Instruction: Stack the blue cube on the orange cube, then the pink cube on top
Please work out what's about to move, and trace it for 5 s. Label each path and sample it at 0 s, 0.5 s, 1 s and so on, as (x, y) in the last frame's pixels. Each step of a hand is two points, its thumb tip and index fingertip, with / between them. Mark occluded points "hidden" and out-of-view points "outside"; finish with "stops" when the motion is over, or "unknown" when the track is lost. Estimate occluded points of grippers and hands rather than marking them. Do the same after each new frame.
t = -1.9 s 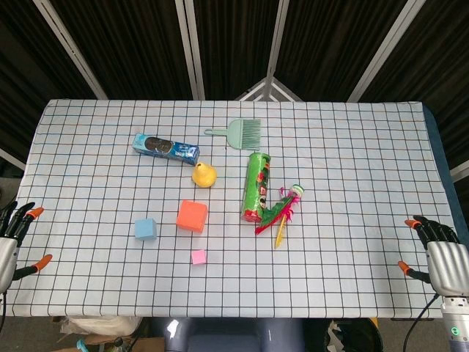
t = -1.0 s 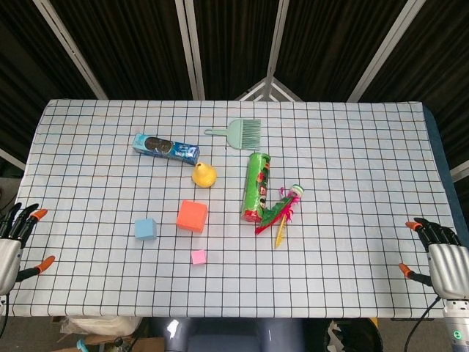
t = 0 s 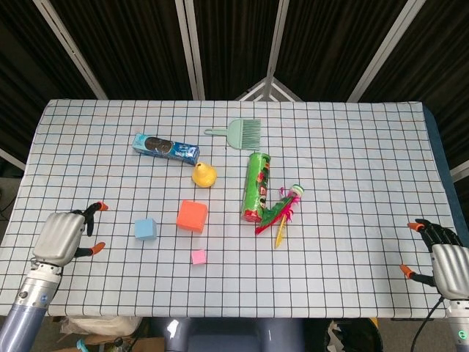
light blue cube: (146, 230) (146, 230) (146, 230) (146, 230) (146, 230) (145, 228) (145, 226) (146, 226) (151, 225) (162, 219) (180, 214)
left robot hand: (104, 244)/(108, 208) (120, 240)/(121, 207) (130, 238)/(131, 210) (136, 241)/(137, 214) (142, 242)/(144, 215) (142, 239)/(143, 212) (143, 238)/(145, 210) (146, 234)/(148, 214) (150, 233)/(152, 214) (161, 228)/(164, 208) (179, 224)/(183, 203)
right robot hand: (401, 265)/(408, 224) (403, 265)/(411, 223) (407, 264)/(415, 223) (406, 263)/(415, 222) (408, 263)/(417, 221) (409, 263)/(418, 221) (405, 263)/(413, 221) (406, 263)/(415, 221) (407, 263)/(416, 221) (409, 262)/(418, 221) (411, 261)/(422, 220)

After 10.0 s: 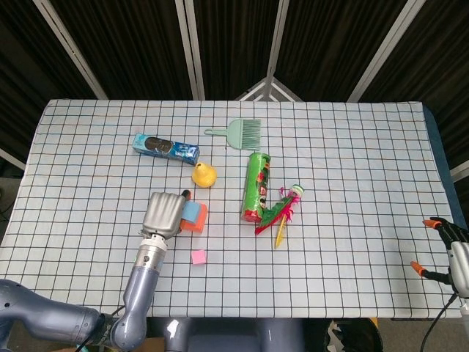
left robot hand: (184, 221)/(189, 199) (182, 222)/(186, 201) (182, 223)/(185, 201) (183, 222)/(186, 200) (182, 222)/(186, 200) (183, 223)/(188, 197) (183, 224)/(188, 188) (164, 245)/(172, 211) (160, 260)/(170, 230) (171, 270)/(182, 239) (183, 272)/(195, 241)

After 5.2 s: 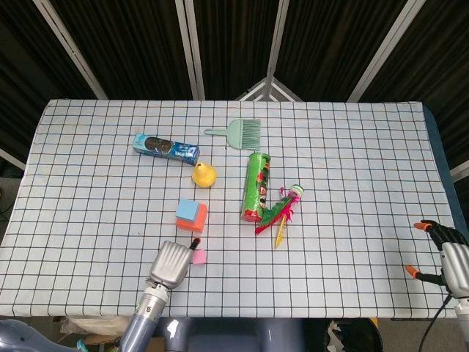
small pink cube: (199, 257) (199, 257) (199, 257) (197, 257) hidden (197, 256) (197, 256) (197, 256) (197, 257) (202, 256) (207, 244)
left robot hand: (188, 271)/(199, 240) (199, 268)/(212, 238) (197, 265)/(211, 236) (196, 265)/(210, 235) (197, 268)/(211, 238) (191, 268)/(204, 239) (190, 268)/(201, 242) (193, 266)/(202, 244) (193, 265)/(201, 247) (199, 264)/(205, 248) (202, 252)/(209, 235)

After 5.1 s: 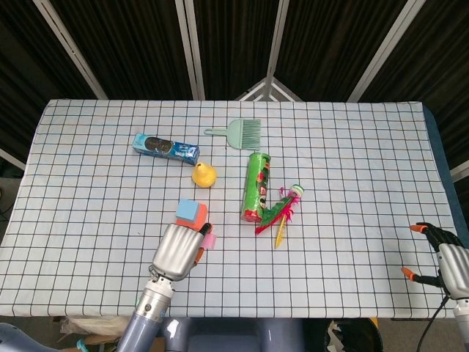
small pink cube: (207, 241) (187, 216) (181, 207) stops
left robot hand: (202, 249)/(210, 232) (182, 225)/(188, 208) (177, 215)/(182, 198) (179, 212)/(185, 196) (181, 212)/(187, 196) (180, 212)/(186, 196) (181, 213)/(187, 197) (181, 214)/(188, 198) (181, 214)/(187, 198) (182, 214)/(189, 197) (182, 215)/(192, 191)

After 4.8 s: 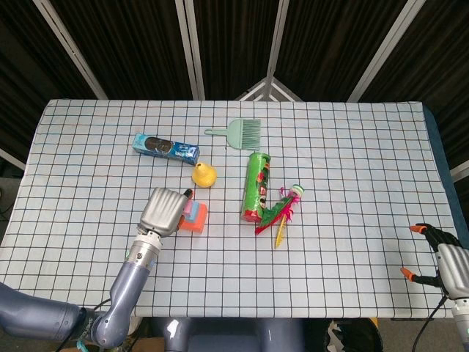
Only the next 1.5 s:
left robot hand: (182, 216)/(191, 196) (182, 213)/(193, 183) (163, 225)/(175, 197) (105, 240)/(111, 207)

